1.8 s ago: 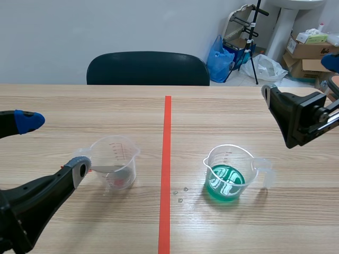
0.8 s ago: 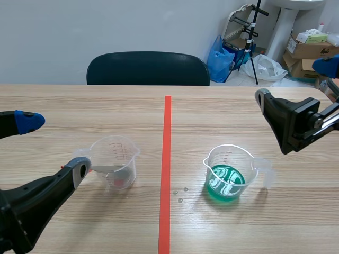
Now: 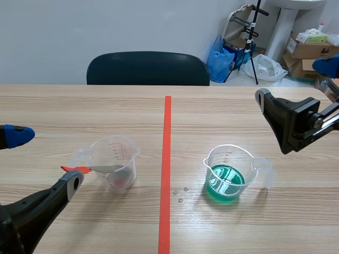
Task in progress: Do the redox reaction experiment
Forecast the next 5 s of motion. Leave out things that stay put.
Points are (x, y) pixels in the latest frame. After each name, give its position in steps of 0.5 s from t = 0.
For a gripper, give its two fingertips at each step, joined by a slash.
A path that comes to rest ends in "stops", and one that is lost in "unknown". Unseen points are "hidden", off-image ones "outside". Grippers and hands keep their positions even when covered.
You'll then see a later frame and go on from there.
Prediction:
metal plate with red tab: (101, 171) (101, 171) (101, 171) (101, 171) (101, 171) (101, 171) (101, 170) (103, 163) (105, 154) (106, 145) (105, 140)
robot's left gripper: (20, 132)/(66, 165) outside/(14, 217) outside outside outside outside stops
robot's right gripper: (265, 90)/(319, 63) (265, 90)/(319, 63) (240, 105)/(290, 73) (168, 136)/(206, 95) (117, 181)/(147, 128) (91, 191)/(120, 139) (79, 174)/(111, 123) (84, 162)/(116, 116) (100, 136)/(111, 122) (102, 126)/(104, 123) (100, 120)/(101, 118)

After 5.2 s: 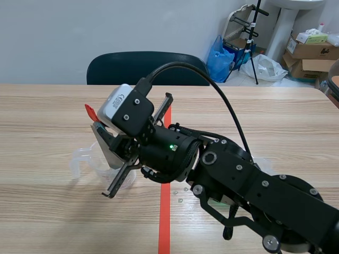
metal plate with red tab: (105, 140) (105, 129) (92, 94) (94, 86) stops
robot's right gripper: (100, 120)/(101, 118) (98, 98)/(99, 97) (87, 51)/(88, 50) (84, 42)/(86, 41) stops

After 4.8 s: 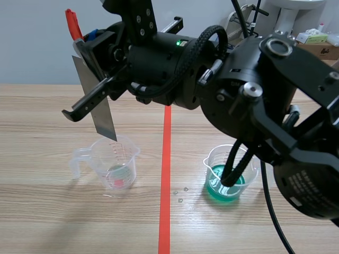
metal plate with red tab: (94, 86) (94, 86) (109, 87) (156, 81) (206, 88) (251, 91) (259, 96) (255, 100) stops
robot's right gripper: (84, 41)/(85, 40) (84, 41)/(85, 40) (108, 44)/(109, 43) (162, 40)/(163, 39) (218, 52)/(220, 51) (273, 54)/(274, 53) (281, 56)/(282, 55) (277, 60)/(279, 59) stops

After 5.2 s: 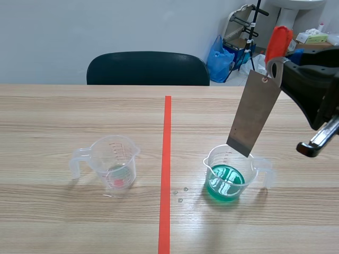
robot's left gripper: outside outside outside outside outside outside (60, 144)/(60, 144) (151, 133)/(151, 133) (200, 123)/(200, 123) (209, 126)/(209, 126) (205, 127)/(205, 127)

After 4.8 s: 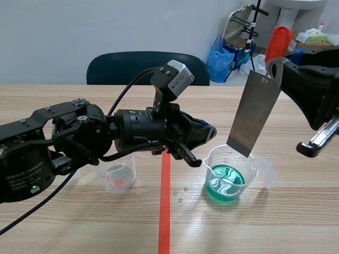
robot's left gripper: (209, 126)/(209, 126) (149, 125)/(149, 125) (13, 149)/(13, 149) outside outside outside outside outside outside outside outside

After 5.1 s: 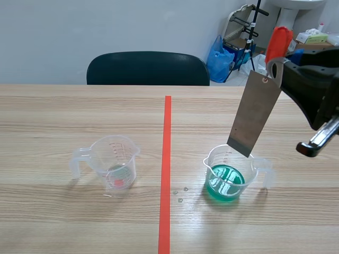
metal plate with red tab: (256, 100) (256, 100) (256, 100) (256, 100) (256, 100) (255, 102) (246, 132) (238, 143) (229, 155) stops
robot's right gripper: (278, 60)/(279, 59) (278, 60)/(279, 59) (278, 60)/(279, 59) (278, 60)/(279, 59) (278, 60)/(279, 59) (275, 65)/(276, 64) (261, 100)/(262, 100) (252, 118)/(253, 117) (240, 138)/(241, 137) stops

